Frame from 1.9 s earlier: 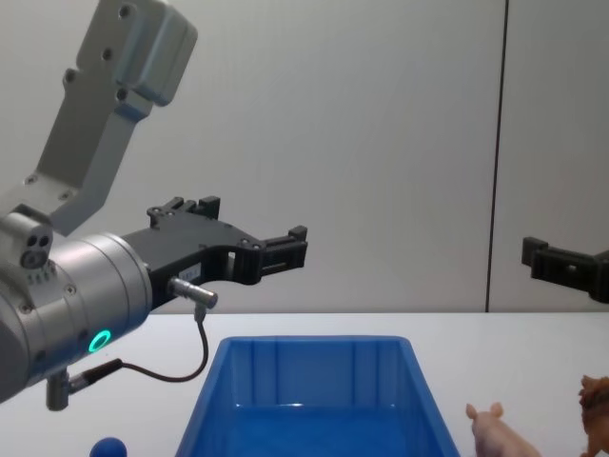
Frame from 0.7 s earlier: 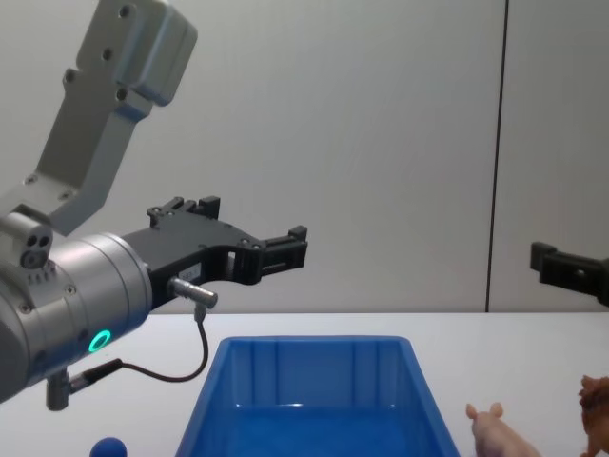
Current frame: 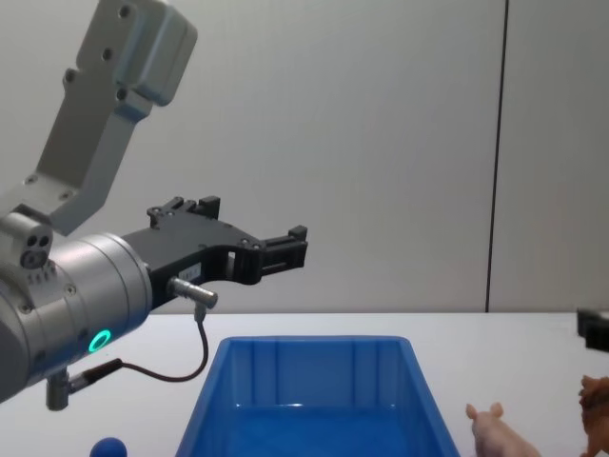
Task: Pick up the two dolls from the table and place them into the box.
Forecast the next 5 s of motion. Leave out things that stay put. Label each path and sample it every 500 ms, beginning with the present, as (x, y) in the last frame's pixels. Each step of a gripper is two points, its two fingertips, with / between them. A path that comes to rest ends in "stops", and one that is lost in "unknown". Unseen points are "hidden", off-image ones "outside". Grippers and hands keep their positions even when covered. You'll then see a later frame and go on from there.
brown toy lion: (601, 424) (601, 424) (601, 424) (597, 409) (584, 374) (557, 334) (457, 305) (340, 366) (270, 442) stops
right gripper: (584, 322)/(607, 307) (598, 384)/(607, 366) (595, 430)/(607, 411) (586, 433)/(607, 414) (578, 398)/(607, 383) (554, 358)/(591, 347) (457, 327)/(495, 315) (369, 335)/(418, 317) (356, 341)/(435, 316) (437, 336)/(524, 314) (479, 375)/(571, 355)

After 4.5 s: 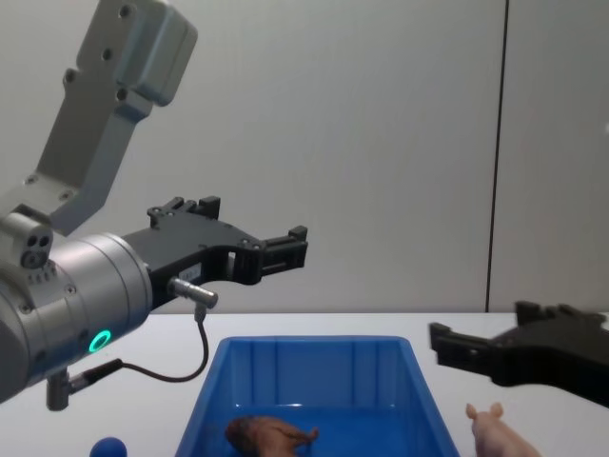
pink toy pig: (503, 441) (503, 441) (503, 441) (503, 441) (499, 414) (486, 359) (423, 300) (354, 404) (341, 432) stops
left gripper: (211, 208)/(299, 238) (211, 208)/(299, 238) (211, 208)/(299, 238) (211, 208)/(299, 238) (211, 208)/(299, 238) (211, 208)/(299, 238) (211, 208)/(299, 238) (211, 208)/(299, 238) (211, 208)/(299, 238) (211, 208)/(299, 238) (199, 214)/(286, 246)
right gripper: (437, 336)/(524, 314) (479, 375)/(571, 355) (471, 416)/(552, 400) (464, 455)/(533, 445) (476, 433)/(532, 423) (471, 380)/(520, 369) (410, 320)/(456, 311) (362, 312)/(429, 299) (393, 304)/(480, 288) (479, 301)/(574, 290) (512, 301)/(607, 292)

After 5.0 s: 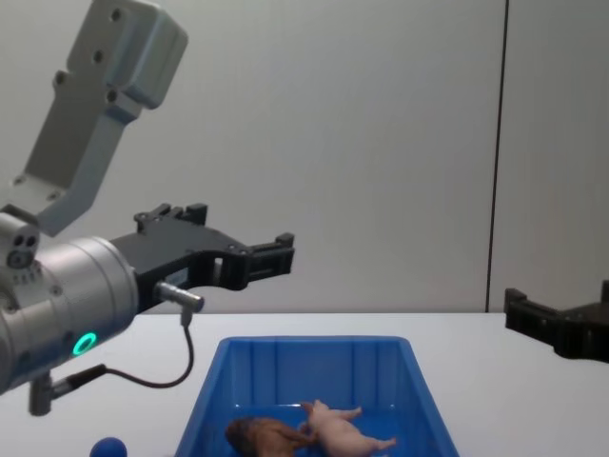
blue rounded toy: (108, 453) (108, 453) (108, 453) (108, 453) hidden (108, 453) (108, 453) (117, 437) (148, 354) hidden hidden
left gripper: (199, 214)/(286, 246) (147, 254)/(235, 281) (108, 306)/(195, 332) (80, 365)/(166, 391) (64, 411)/(149, 437) (74, 434)/(140, 452) (88, 447)/(132, 455) (100, 424)/(134, 432) (127, 335)/(162, 345) (184, 287)/(222, 300) (248, 251)/(288, 267)
right gripper: (512, 301)/(607, 292) (520, 301)/(607, 292) (525, 301)/(607, 292) stops

